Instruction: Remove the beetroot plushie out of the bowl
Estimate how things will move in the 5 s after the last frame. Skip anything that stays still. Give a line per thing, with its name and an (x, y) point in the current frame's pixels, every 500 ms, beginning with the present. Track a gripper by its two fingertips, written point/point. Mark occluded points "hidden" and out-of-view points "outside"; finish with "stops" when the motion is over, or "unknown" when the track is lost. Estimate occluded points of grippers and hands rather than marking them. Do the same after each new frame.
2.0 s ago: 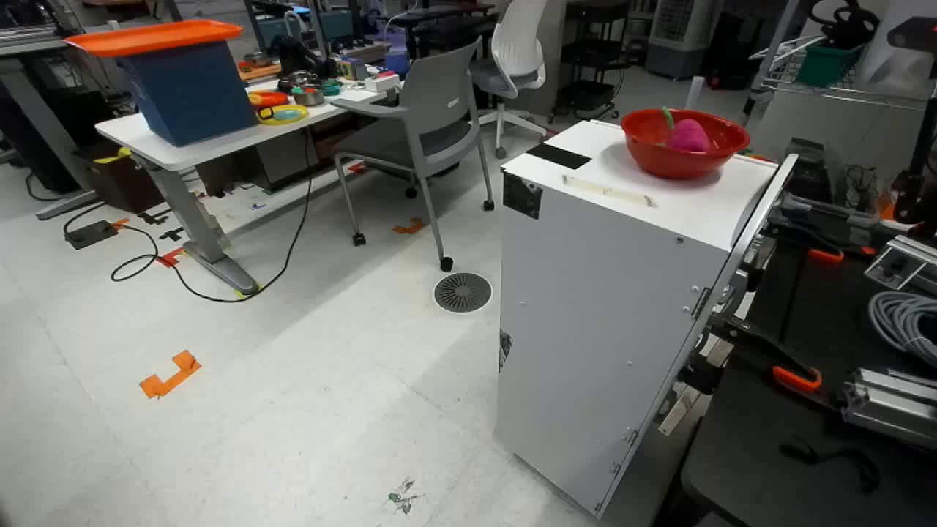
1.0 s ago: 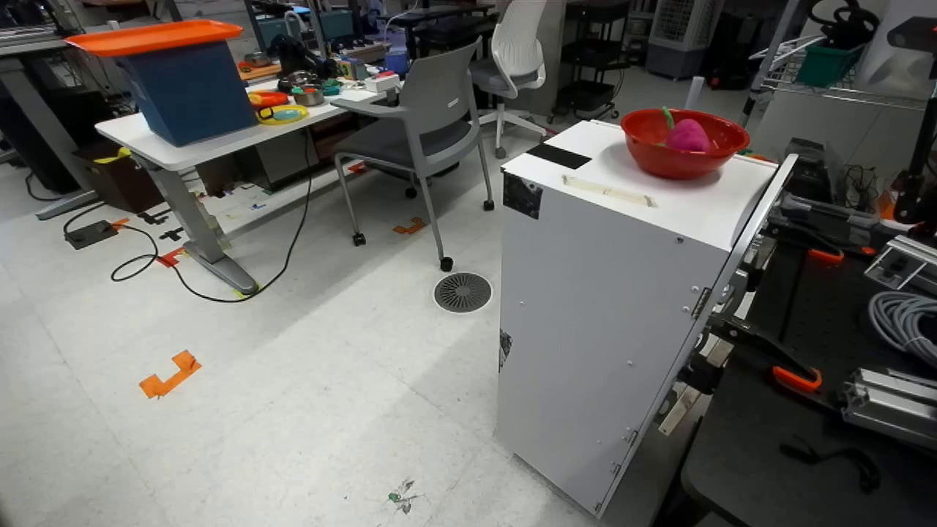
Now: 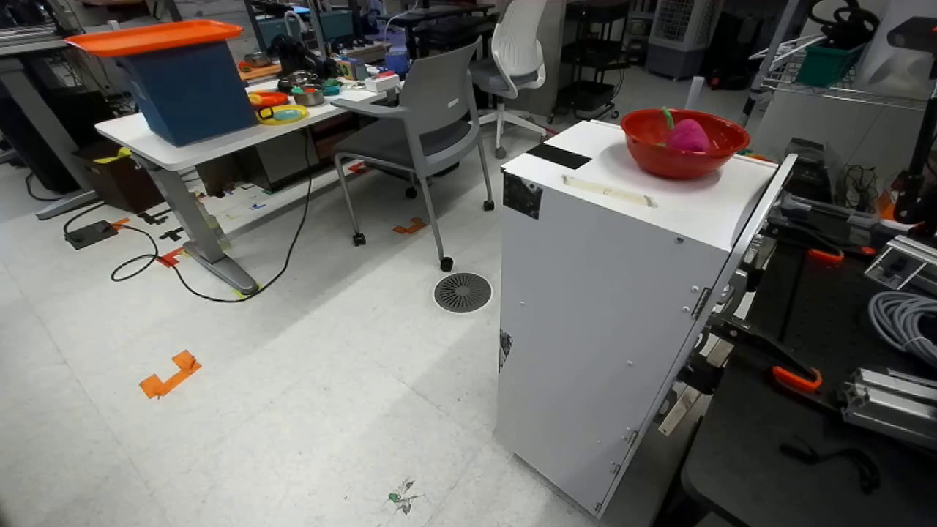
black robot gripper: outside outside outside outside outside outside outside (732, 47)/(767, 53) (729, 62)/(763, 69) (725, 79)/(759, 86) (722, 89)/(756, 95)

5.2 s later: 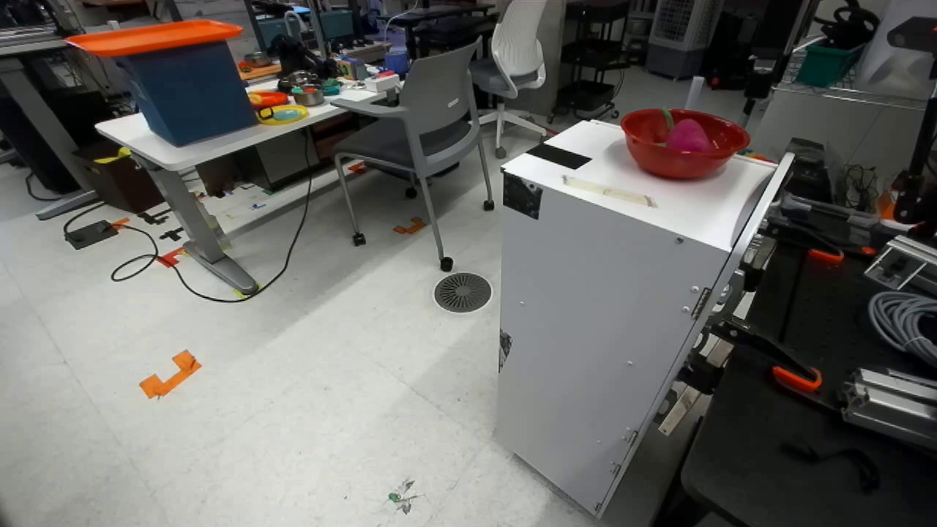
black robot gripper: (722, 91)/(756, 97) (711, 85)/(747, 87) (702, 89)/(740, 89) (693, 93)/(734, 92) (687, 98)/(729, 97) (697, 110)/(743, 108) (708, 118)/(757, 116) (715, 114)/(764, 111) (713, 110)/(762, 103) (706, 110)/(756, 102) (694, 114)/(744, 106)

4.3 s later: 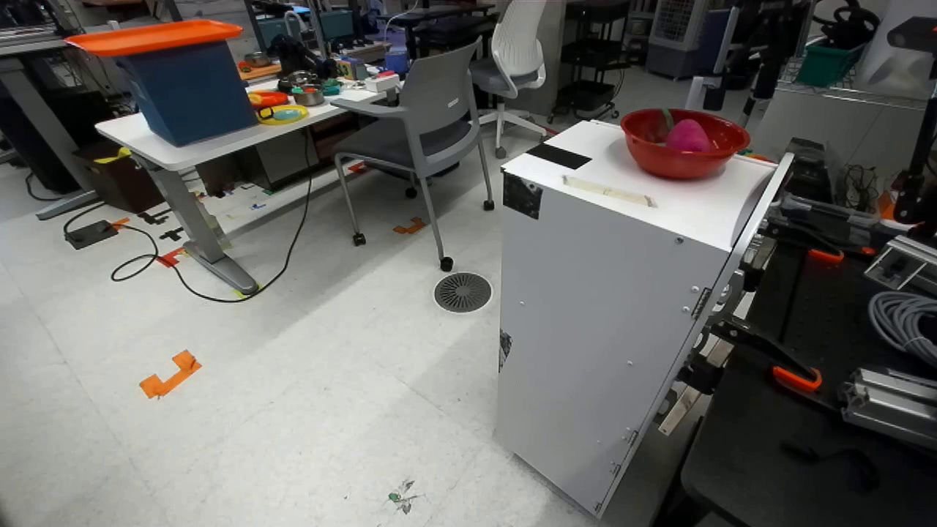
pink beetroot plushie: (688, 138) (688, 138) (688, 138) (688, 138) (688, 138) (688, 138) (688, 138) (691, 139) (698, 140) (706, 134) (745, 105)
black robot gripper: (712, 108)/(761, 100) (700, 112)/(749, 104) (687, 116)/(737, 109) (678, 119)/(728, 113) (680, 119)/(730, 113) (682, 119)/(732, 114) (682, 123)/(731, 119) (682, 133)/(723, 129) (690, 140)/(712, 133) (698, 132)/(714, 125) (736, 96)/(753, 89)

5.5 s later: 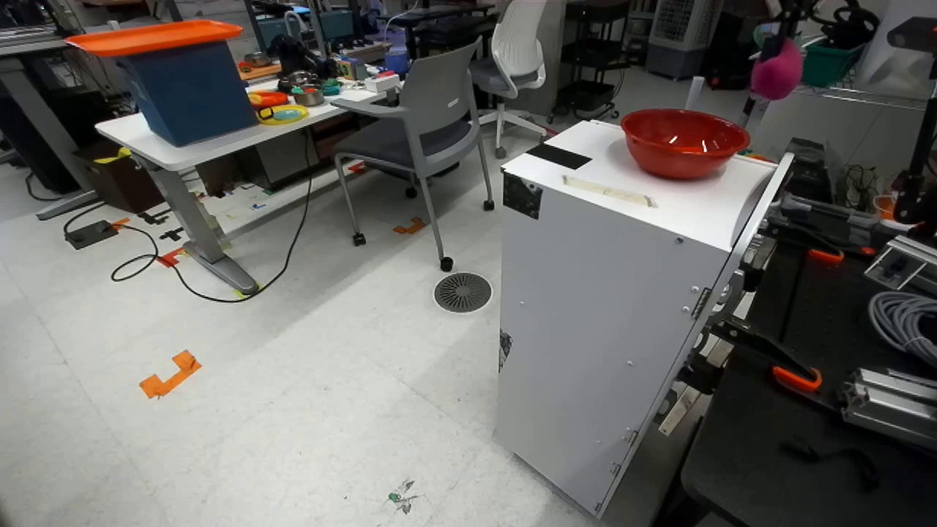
pink beetroot plushie: (776, 70) (801, 77) (830, 86) (860, 94) (879, 96) (891, 82) (904, 73) (857, 76) (802, 98) (771, 116) (760, 119)
black robot gripper: (767, 60)/(783, 56) (791, 68)/(807, 62) (818, 78)/(834, 70) (845, 85)/(861, 76) (862, 87)/(878, 79) (875, 74)/(890, 66) (887, 67)/(901, 60) (843, 70)/(858, 64) (791, 92)/(805, 88) (759, 110)/(772, 106) (749, 113)/(762, 108)

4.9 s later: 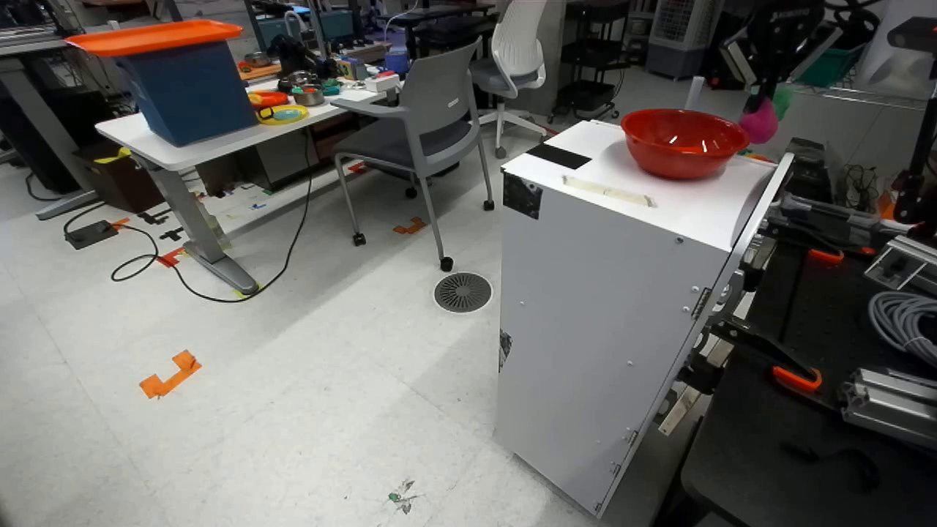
pink beetroot plushie: (761, 119) (752, 119) (745, 119) (733, 119) (723, 120) (721, 125) (725, 133) (718, 137) (710, 141) stops
red plastic bowl: (684, 143) (679, 143) (674, 143) (664, 145) (653, 146) (646, 146) stops
black robot gripper: (750, 113)/(763, 108) (743, 111)/(755, 107) (738, 108)/(750, 105) (726, 106)/(739, 104) (717, 107)/(731, 105) (715, 115)/(728, 112) (717, 123)/(733, 119) (720, 118)/(751, 115) (722, 113)/(769, 111) (734, 102)/(792, 99) (786, 70)/(845, 66)

